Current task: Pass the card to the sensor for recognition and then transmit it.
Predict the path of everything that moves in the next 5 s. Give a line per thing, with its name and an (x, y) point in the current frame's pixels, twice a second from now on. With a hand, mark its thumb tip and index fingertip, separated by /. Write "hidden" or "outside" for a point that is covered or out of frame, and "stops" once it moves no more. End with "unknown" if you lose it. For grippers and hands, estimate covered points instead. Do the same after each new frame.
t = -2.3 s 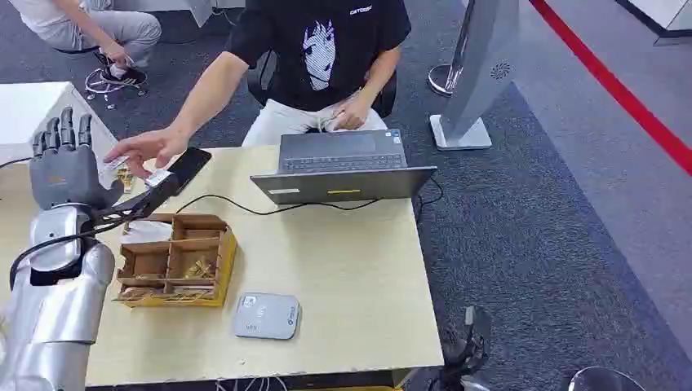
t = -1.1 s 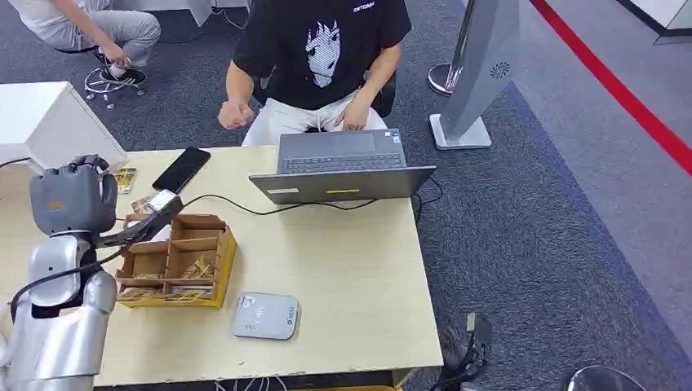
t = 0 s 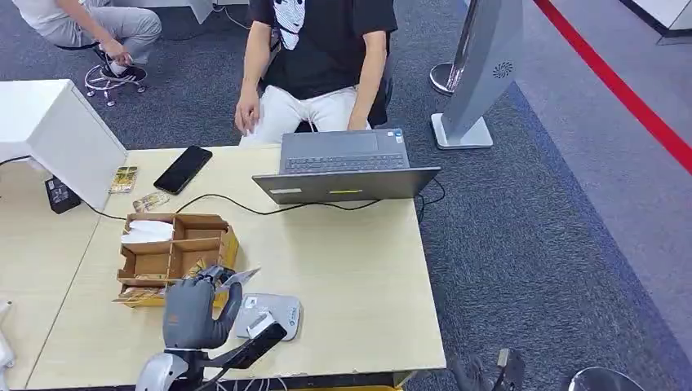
white ID card: (242, 278) (249, 295) (256, 312) (265, 293) (228, 245) (189, 204) (141, 184) (125, 183) (194, 167) (259, 151) hidden
left robot hand: (237, 285)/(231, 273) (246, 302)/(240, 290) (255, 320)/(249, 308) (262, 299)/(257, 286) (234, 246)/(230, 235) (188, 209)/(185, 198) (136, 192)/(131, 180) (111, 197)/(106, 183) (110, 214)/(87, 175) (138, 252)/(112, 190) (189, 304)/(197, 245)
right robot hand: (453, 362)/(456, 381) (454, 363)/(458, 382) (455, 365)/(459, 383) (455, 364)/(460, 383) (452, 353)/(448, 372) (449, 343)/(443, 363) (447, 333)/(441, 356) (446, 331)/(439, 354) (446, 334)/(440, 356) (447, 341)/(441, 361) (450, 350)/(444, 368)
human hand on the left: (255, 119)/(250, 133) (278, 109)/(273, 121) (301, 100)/(296, 109) (302, 92)/(299, 102) (311, 86)/(308, 105) (320, 76)/(324, 96) (205, 131)/(208, 148) (121, 177)/(120, 191) (181, 167)/(176, 183) (257, 147)/(248, 162) (281, 136)/(274, 146)
human hand on the right: (349, 126)/(353, 133) (337, 111)/(338, 121) (325, 95)/(324, 109) (317, 100)/(318, 116) (311, 82)/(311, 102) (322, 67)/(327, 94) (338, 81)/(339, 102) (344, 97)/(344, 110) (339, 96)/(339, 108) (334, 93)/(333, 104) (343, 95)/(343, 106)

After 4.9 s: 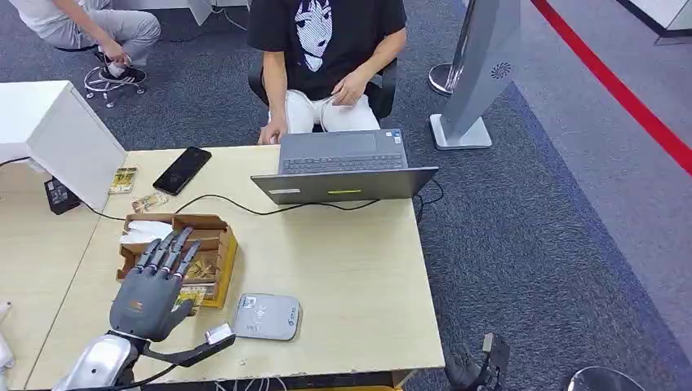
white ID card: hidden hidden hidden hidden hidden hidden hidden hidden (276, 131) (214, 188) (214, 188)
left robot hand: (190, 303)/(198, 244) (183, 306)/(194, 250) (172, 286)/(172, 226) (183, 272)/(180, 213) (187, 277)/(184, 218) (188, 286)/(186, 226) (187, 294)/(185, 233) (178, 292)/(172, 232) (170, 295)/(165, 235) (161, 306)/(160, 243) (149, 305)/(145, 244)
human hand on the left: (281, 136)/(274, 146) outside outside outside outside outside outside (336, 111)/(334, 122) (261, 136)/(261, 153) (186, 220)/(177, 241) (185, 248)/(175, 270)
human hand on the right: (334, 92)/(333, 104) (381, 107)/(383, 117) outside outside outside outside outside (387, 116)/(388, 129) (362, 97)/(363, 110) (367, 121)/(372, 130) (369, 122)/(376, 130)

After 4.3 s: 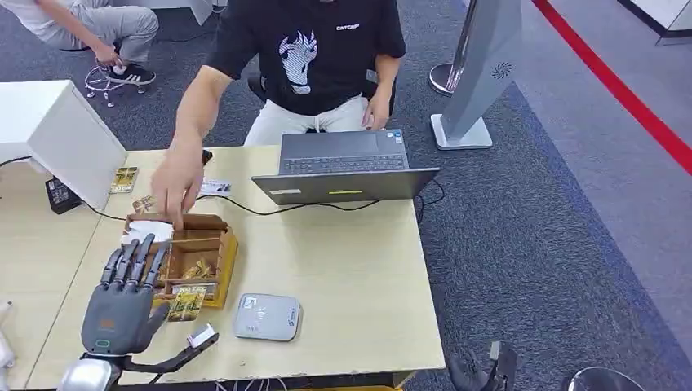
left robot hand: (166, 306)/(166, 243) (154, 305)/(151, 243) (141, 305)/(136, 244) (130, 305)/(123, 244) (123, 307)/(119, 246) (117, 309)/(115, 247) (113, 309)/(114, 248) (124, 306)/(123, 243) (134, 303)/(132, 238) (147, 301)/(142, 240) (153, 299)/(150, 252)
human hand on the left: (186, 210)/(178, 229) (185, 237)/(176, 258) (184, 264)/(174, 288) (193, 273)/(182, 297) (240, 209)/(230, 228) (286, 144)/(279, 159) (323, 93)/(317, 104) (320, 93)/(313, 103) (317, 93)/(309, 102) (237, 168)/(223, 179) (185, 218)/(168, 230)
human hand on the right: (365, 121)/(371, 130) (368, 121)/(374, 130) (371, 122)/(378, 130) (369, 120)/(376, 128) (351, 108)/(352, 119) (333, 97)/(329, 111) (320, 88)/(311, 104) (323, 89)/(315, 107) (326, 91)/(319, 109) (331, 96)/(326, 114) (334, 100)/(331, 117)

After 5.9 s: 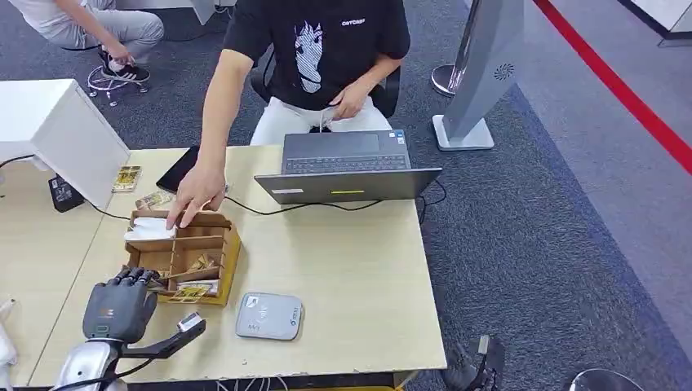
yellow picture card: (148, 287) (131, 275) (129, 274) (129, 273) (126, 275) (126, 277) (126, 280) (125, 285) (129, 291) (134, 296) (136, 298)
left robot hand: (154, 295)/(159, 281) (124, 242)/(124, 222) (121, 243)/(120, 209) (128, 275)/(125, 215) (128, 281)/(124, 220) (107, 280)/(104, 218) (97, 284)/(95, 221) (104, 296)/(102, 234) (107, 301)/(107, 239) (110, 305)/(112, 242) (113, 308)/(114, 245)
human hand on the left: (186, 217)/(169, 229) (184, 217)/(167, 228) (178, 218)/(163, 223) (181, 240)/(165, 273) (134, 231)/(122, 257) (142, 227)/(132, 256) (143, 227)/(135, 259) (136, 234)/(128, 265) (174, 202)/(166, 226) (224, 159)/(216, 175) (255, 146)/(249, 158)

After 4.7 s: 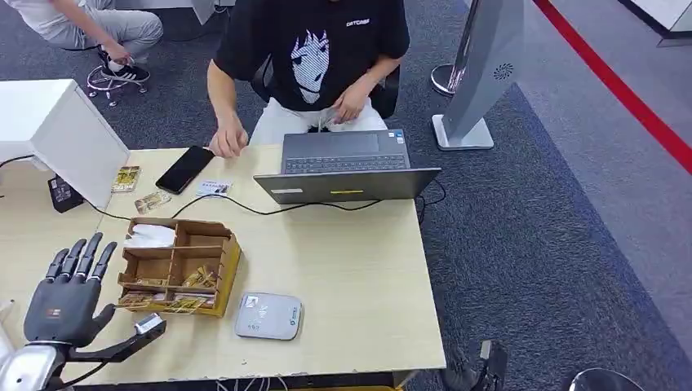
yellow picture card: (136, 298) (136, 298) (136, 298) (136, 298) (138, 296) (137, 292) (104, 247) (51, 162) (89, 165) (148, 178) (196, 171)
yellow picture card: (187, 303) (187, 303) (187, 303) (187, 303) (187, 304) (187, 306) (186, 306) (181, 308) stops
left robot hand: (111, 307)/(114, 243) (115, 309)/(116, 247) (126, 312)/(127, 250) (138, 312)/(139, 252) (136, 307)/(140, 265) (132, 299)/(137, 283) (102, 253)/(105, 238) (54, 167)/(50, 153) (90, 173)/(85, 156) (129, 202)/(122, 186) (80, 278)/(67, 273)
right robot hand: (452, 353)/(447, 373) (452, 353)/(447, 373) (452, 353)/(447, 372) (452, 352)/(447, 372) (452, 352)/(447, 372) (452, 352)/(447, 372) (451, 349)/(445, 368) (447, 339)/(440, 360) (442, 329)/(435, 352) (440, 329)/(434, 351) outside
human hand on the left: (244, 143)/(236, 154) (255, 148)/(249, 160) (242, 154)/(234, 166) (213, 178)/(201, 189) (186, 218)/(166, 227) (185, 218)/(165, 228) (156, 202)/(132, 201) (97, 168)/(69, 149) (97, 169)/(92, 166) (148, 172)/(152, 191) (185, 165)/(179, 183)

